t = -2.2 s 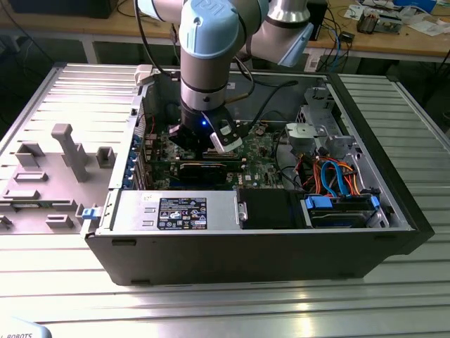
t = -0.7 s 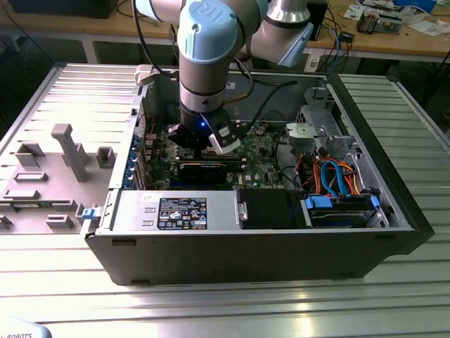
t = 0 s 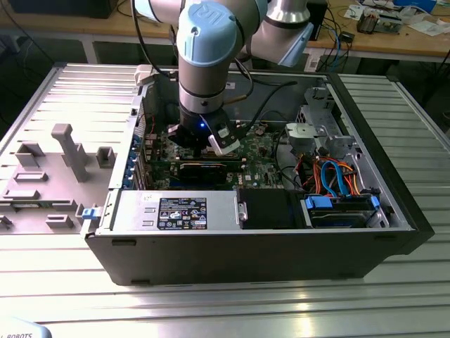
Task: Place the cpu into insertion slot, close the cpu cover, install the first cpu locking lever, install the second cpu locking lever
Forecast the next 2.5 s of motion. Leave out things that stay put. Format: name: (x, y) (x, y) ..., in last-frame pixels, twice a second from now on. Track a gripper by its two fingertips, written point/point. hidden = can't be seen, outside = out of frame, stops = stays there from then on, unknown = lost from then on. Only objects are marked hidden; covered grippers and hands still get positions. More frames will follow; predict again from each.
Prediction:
gripper: (198, 154)/(197, 154) (197, 155)/(197, 155) (197, 154)/(197, 154) (197, 152)/(197, 152) (197, 147)/(196, 147) (197, 145)/(196, 145)

